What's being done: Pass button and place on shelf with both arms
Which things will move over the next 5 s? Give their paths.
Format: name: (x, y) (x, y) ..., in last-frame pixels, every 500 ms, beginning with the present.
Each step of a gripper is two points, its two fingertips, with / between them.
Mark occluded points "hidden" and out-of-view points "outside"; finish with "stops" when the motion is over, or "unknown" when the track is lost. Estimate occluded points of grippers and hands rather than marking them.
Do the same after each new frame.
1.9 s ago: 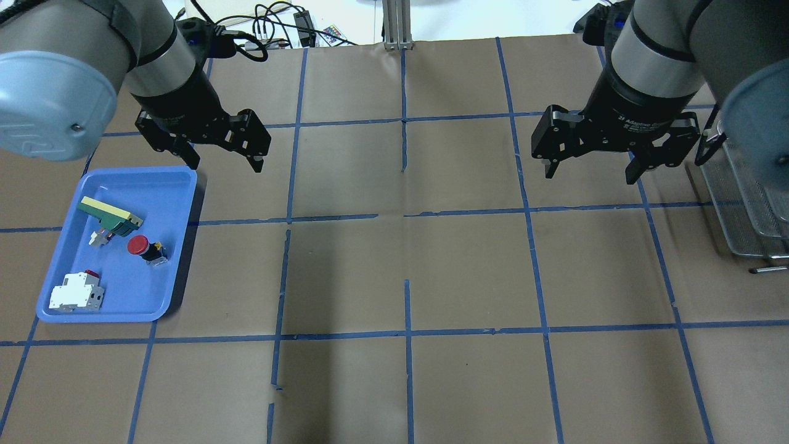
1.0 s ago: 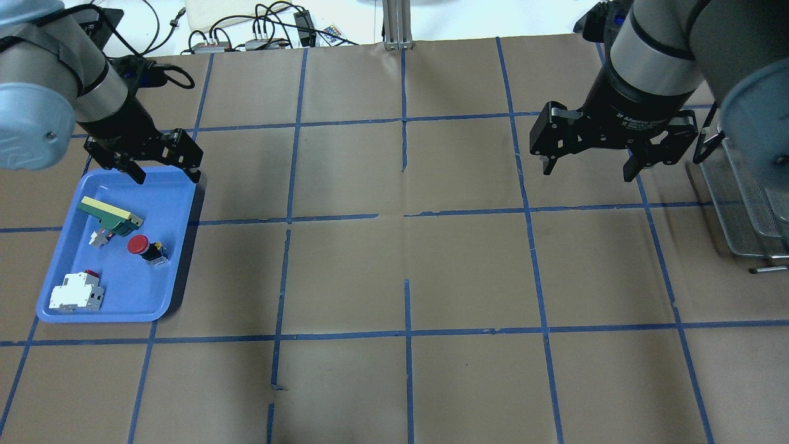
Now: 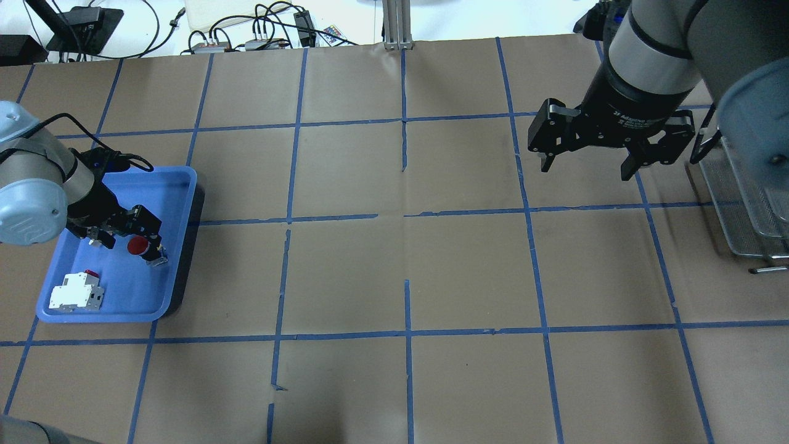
red push button: (147, 249) (144, 246) (141, 242) (172, 209) (284, 173) (366, 154) (441, 142) (470, 130) (478, 118) (482, 117) (485, 116)
robot's left gripper: (114, 245)/(156, 242) (124, 245)/(163, 245) (134, 242)/(152, 243) (166, 206)/(182, 208) (279, 168)/(292, 168) (356, 142)/(366, 137) (436, 142)/(446, 133) (468, 129)/(476, 115) (471, 120)/(478, 105) (474, 118)/(481, 103) (478, 118)/(485, 102)
robot's right gripper: (547, 167)/(619, 176) (549, 167)/(621, 175) (551, 164)/(623, 173) (528, 160)/(595, 162) (541, 145)/(594, 133) (565, 144)/(599, 115) (554, 144)/(574, 101) (541, 146)/(556, 97) (539, 154)/(555, 98) (522, 151)/(537, 94) (505, 157)/(518, 100)

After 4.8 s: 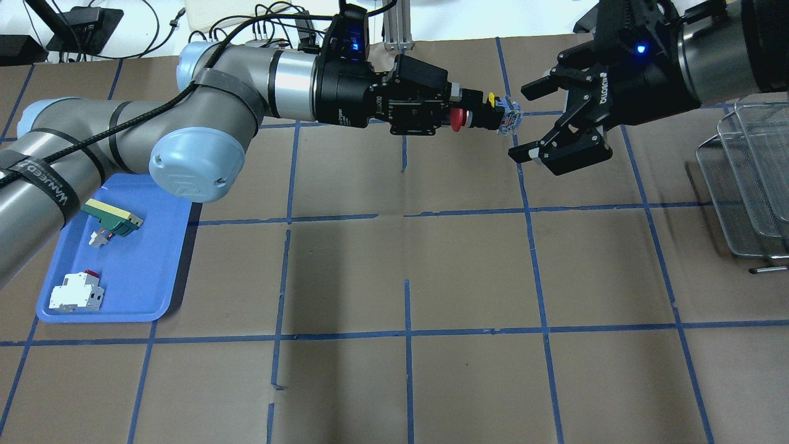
red push button: (485, 116) (486, 115) (487, 115) (486, 116) (486, 117) (505, 121) (573, 120) (680, 118) (750, 120) (784, 127) (785, 135)
robot's left gripper: (477, 118)/(484, 102) (478, 117)/(486, 102) (479, 116)/(486, 101) (479, 114)/(486, 99) (478, 114)/(486, 97) (445, 119)/(472, 89) (357, 125)/(403, 115) (213, 130)/(266, 135) (160, 136)/(217, 142) (146, 145)/(205, 154) (154, 141)/(212, 147)
robot's right gripper: (509, 155)/(522, 98) (503, 157)/(515, 101) (495, 155)/(507, 103) (493, 142)/(498, 119) (494, 142)/(499, 119) (503, 143)/(508, 121) (586, 138)/(594, 120) (697, 136)/(713, 126) (779, 142)/outside outside outside

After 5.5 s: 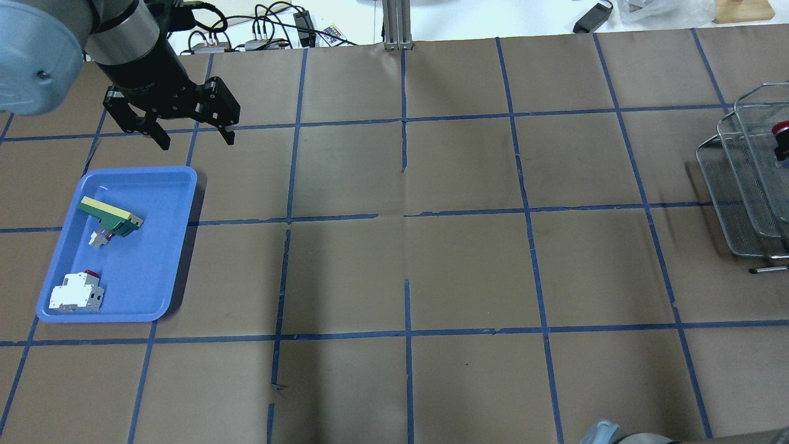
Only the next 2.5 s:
robot's right gripper: (787, 153)/outside (739, 155)/outside (609, 181)/(680, 184) (534, 196)/(606, 201) (557, 191)/(630, 199) (566, 193)/(639, 202)

